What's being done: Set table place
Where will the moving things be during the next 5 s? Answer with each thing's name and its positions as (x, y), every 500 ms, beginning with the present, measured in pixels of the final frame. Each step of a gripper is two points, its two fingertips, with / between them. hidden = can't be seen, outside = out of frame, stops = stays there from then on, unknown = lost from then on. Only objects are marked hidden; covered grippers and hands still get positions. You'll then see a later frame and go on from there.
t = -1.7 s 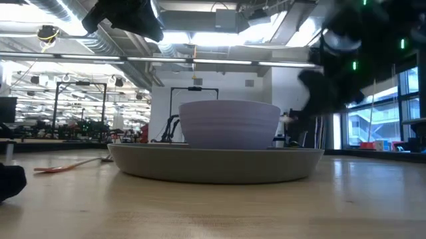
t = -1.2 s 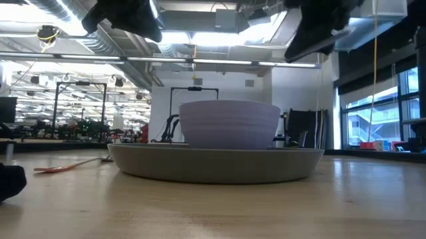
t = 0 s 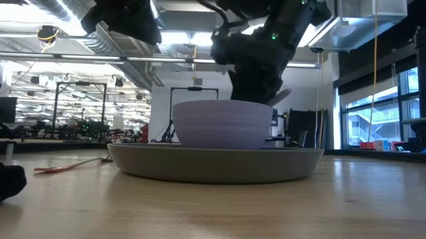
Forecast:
robot's left gripper: (156, 42)/(160, 41) (157, 42)/(160, 41) (146, 62)/(146, 61) (186, 8)/(187, 6) outside outside outside outside outside outside outside
robot's right gripper: (225, 133)/(228, 134) (226, 85)/(228, 87) outside/(260, 7) outside (357, 6)/(350, 18) (372, 6)/(363, 19) (373, 10)/(363, 22) (368, 41)/(362, 50) (362, 63)/(356, 71) (359, 64)/(353, 72) (384, 35)/(371, 47)

